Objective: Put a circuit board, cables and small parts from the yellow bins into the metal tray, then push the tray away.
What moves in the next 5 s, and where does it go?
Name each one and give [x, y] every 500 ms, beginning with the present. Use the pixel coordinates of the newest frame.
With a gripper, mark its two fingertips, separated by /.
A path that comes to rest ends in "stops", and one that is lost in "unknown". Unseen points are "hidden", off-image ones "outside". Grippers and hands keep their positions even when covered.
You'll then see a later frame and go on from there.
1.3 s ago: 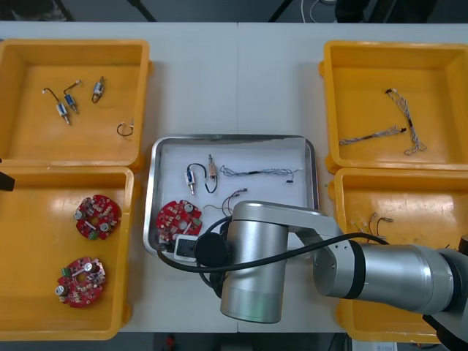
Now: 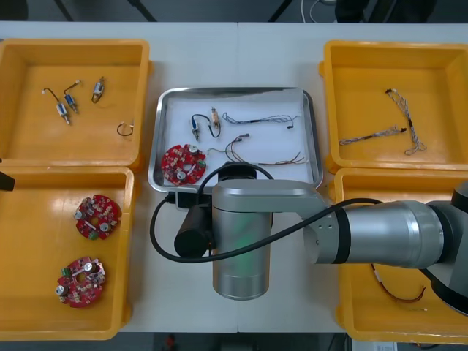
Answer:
metal tray: [235, 139] [238, 113] [235, 93] [236, 80] [239, 74] [242, 69] stops
round red circuit board: [184, 165] [187, 136] [185, 114] [187, 101] [192, 94] [196, 89] stops
small blue solenoid: [196, 127] [200, 101] [198, 82] [201, 70] [205, 63] [208, 57] stops
small orange solenoid: [215, 119] [219, 95] [217, 77] [219, 64] [223, 57] [227, 51] stops
gray bundled cable: [260, 120] [263, 96] [260, 78] [261, 66] [264, 60] [267, 55] stops
multicolored wire harness: [255, 154] [258, 127] [255, 108] [257, 95] [259, 89] stops
robot's right gripper: [235, 190]/[235, 185] [239, 157]/[239, 152] [235, 135]/[235, 130] [236, 121]/[237, 116] [242, 112]/[243, 108] [240, 116]/[241, 102] [233, 130]/[238, 107] [252, 152]/[263, 127] [293, 159]/[313, 138] [344, 156]/[370, 145] [407, 182]/[436, 178]

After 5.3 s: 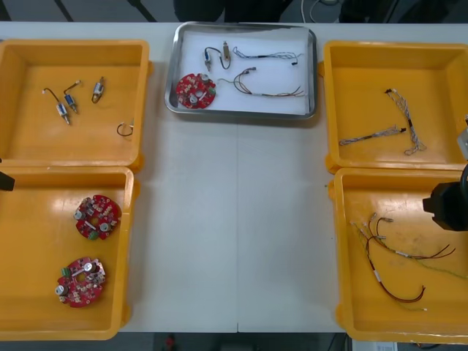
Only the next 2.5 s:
robot's right gripper: [424, 206]/[455, 204] [438, 219]/outside [432, 225]/[460, 229] [429, 223]/[457, 226] stops

